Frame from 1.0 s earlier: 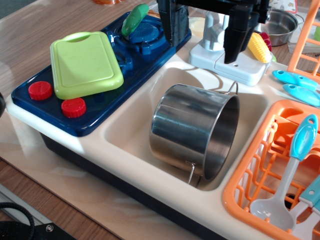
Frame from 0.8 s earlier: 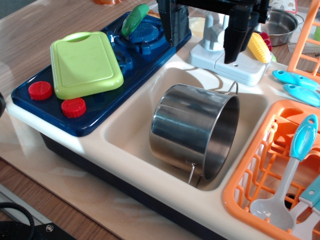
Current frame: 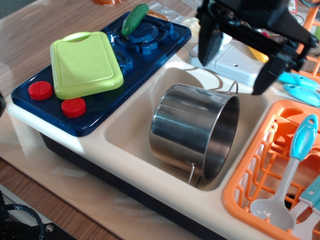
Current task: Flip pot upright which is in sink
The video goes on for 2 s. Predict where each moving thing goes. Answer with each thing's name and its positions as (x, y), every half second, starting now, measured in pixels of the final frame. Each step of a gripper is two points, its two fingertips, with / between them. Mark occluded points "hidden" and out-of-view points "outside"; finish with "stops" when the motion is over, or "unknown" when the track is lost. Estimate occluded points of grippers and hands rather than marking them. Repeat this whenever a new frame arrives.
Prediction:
black robot gripper: (203, 65)/(255, 94) (200, 85)/(244, 117) (179, 91)/(217, 125) (164, 98)/(182, 113) (150, 101)/(161, 109)

